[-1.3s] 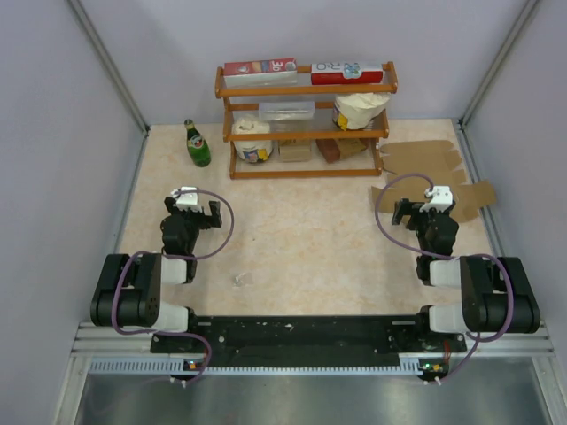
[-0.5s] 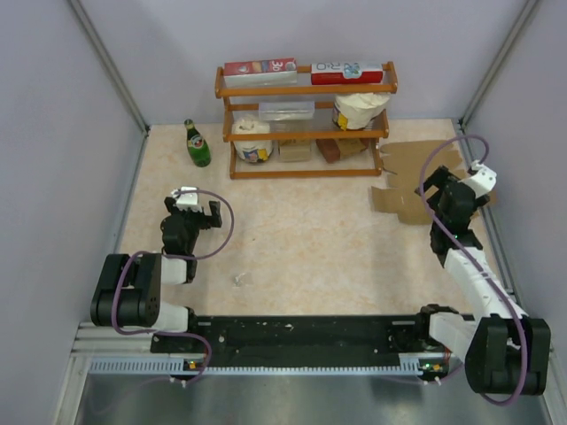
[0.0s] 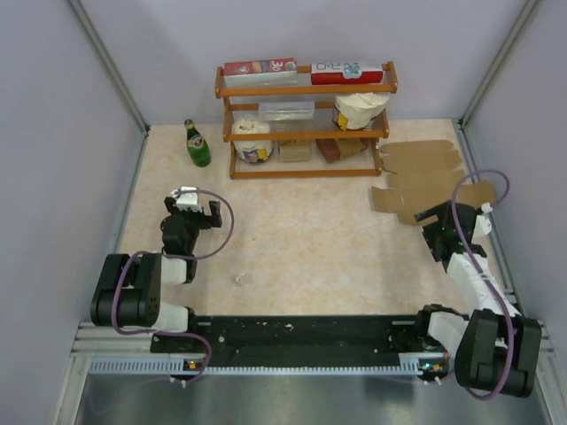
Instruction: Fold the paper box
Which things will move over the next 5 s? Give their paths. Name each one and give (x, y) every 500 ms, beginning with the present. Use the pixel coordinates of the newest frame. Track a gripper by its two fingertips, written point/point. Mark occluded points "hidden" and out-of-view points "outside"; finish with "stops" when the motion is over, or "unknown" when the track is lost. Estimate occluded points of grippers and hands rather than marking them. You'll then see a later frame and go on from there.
brown cardboard box blank: (425, 181) (425, 181) (425, 181) (425, 180) (426, 179) (442, 180) (446, 180) (420, 181) (368, 193) (331, 222) (319, 236)
robot's right gripper: (419, 217)/(432, 243) (419, 213)/(425, 238) (420, 205)/(423, 226) (420, 208)/(421, 221) (417, 217)/(417, 218) (429, 217)/(429, 218) (456, 205)/(456, 206) (430, 195)/(431, 195) (396, 210)/(396, 210) (369, 218)/(370, 218) (355, 220)/(355, 220)

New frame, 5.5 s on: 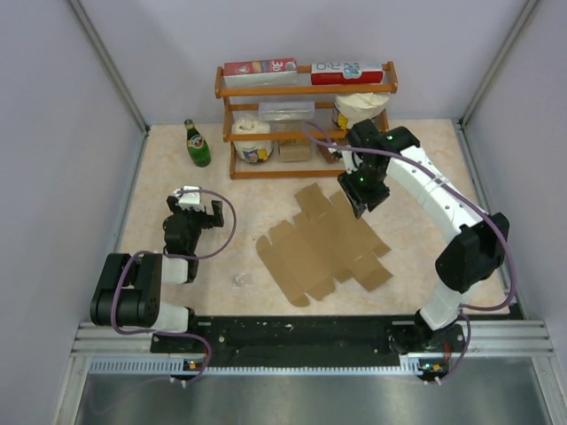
brown cardboard box blank: (322, 245) (322, 245) (322, 245) (322, 245) (321, 246) (320, 250) (319, 255) stops
robot's left gripper: (192, 199)/(220, 201) (194, 199)/(222, 202) (230, 173)/(254, 185) (276, 211)/(290, 220) (275, 223)/(290, 231) (284, 230)/(286, 231) (283, 244)/(283, 244) (277, 252)/(277, 252) stops
robot's right gripper: (358, 216)/(368, 210) (363, 217)/(379, 213) (351, 228)/(366, 227) (349, 229)/(363, 228) (349, 230)/(362, 229) (349, 230)/(362, 229) (351, 228)/(364, 227) (345, 222)/(361, 221) (345, 217)/(361, 217) (341, 218)/(356, 219) (339, 223)/(347, 224)

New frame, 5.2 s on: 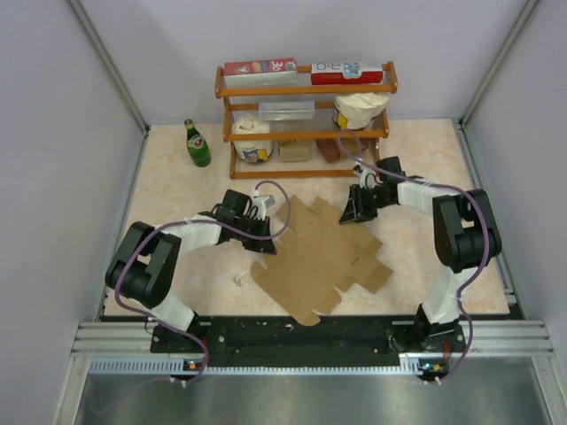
brown cardboard box blank: (318, 258) (316, 253) (314, 250) (313, 252) (312, 252) (312, 252) (312, 250) stops
robot's left gripper: (275, 252)/(275, 252) (265, 244)/(285, 249) (263, 206)/(284, 218) (280, 188)/(296, 205) (294, 187)/(304, 201) (305, 194)/(311, 202) (309, 199)/(316, 205) (314, 192)/(323, 198) (317, 194)/(323, 198) (316, 194)/(325, 200) (285, 190)/(307, 201)
robot's right gripper: (340, 222)/(344, 223) (341, 225)/(341, 225) (334, 214)/(334, 214) (331, 215)/(331, 215) (329, 215)/(329, 214) (330, 214)/(330, 214) (331, 213)/(331, 213) stops

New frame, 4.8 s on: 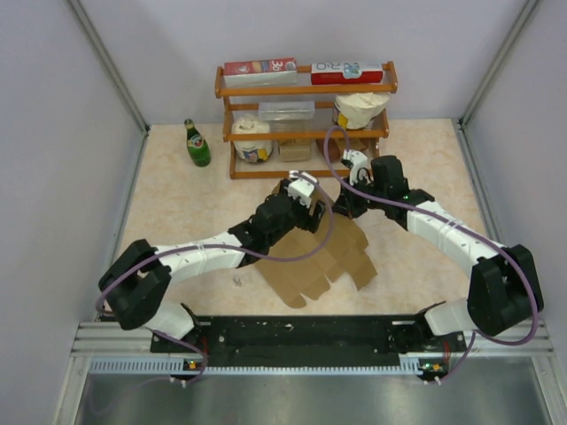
robot's left gripper: (302, 195)/(324, 208) (260, 195)/(284, 202) (279, 215)/(298, 226) (283, 222)/(297, 230) (288, 226)/(298, 232) (295, 232)/(301, 236) (301, 235)/(305, 238) (302, 239)/(306, 242) (303, 234)/(303, 234) (278, 203)/(280, 204) (247, 189)/(252, 189)

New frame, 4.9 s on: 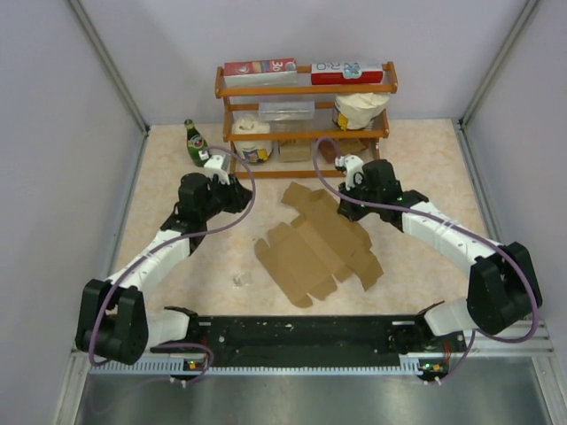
brown cardboard box blank: (318, 243) (321, 244) (324, 245) (326, 247) (325, 248) (324, 246) (325, 247) (325, 251) stops
robot's left gripper: (249, 192)/(254, 193) (259, 180)/(265, 180) (258, 179)/(264, 180) (258, 180)/(263, 181) (282, 193)/(286, 195) (286, 211)/(290, 213) (288, 215)/(291, 218) (291, 210)/(294, 214) (293, 215)/(296, 219) (295, 217)/(298, 223) (290, 215)/(294, 224)
robot's right gripper: (338, 211)/(338, 211) (334, 214)/(334, 214) (327, 206)/(327, 206) (331, 215)/(331, 215) (327, 207)/(327, 207) stops

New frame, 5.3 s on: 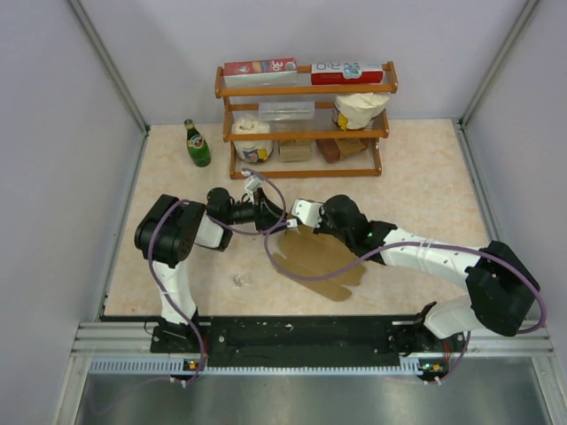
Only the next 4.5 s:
robot's left gripper: (290, 215)/(293, 223) (287, 220)/(290, 224) (272, 196)/(276, 199) (283, 204)/(288, 209) (288, 212)/(292, 216) (293, 213)/(296, 219) (295, 220)/(300, 230) stops

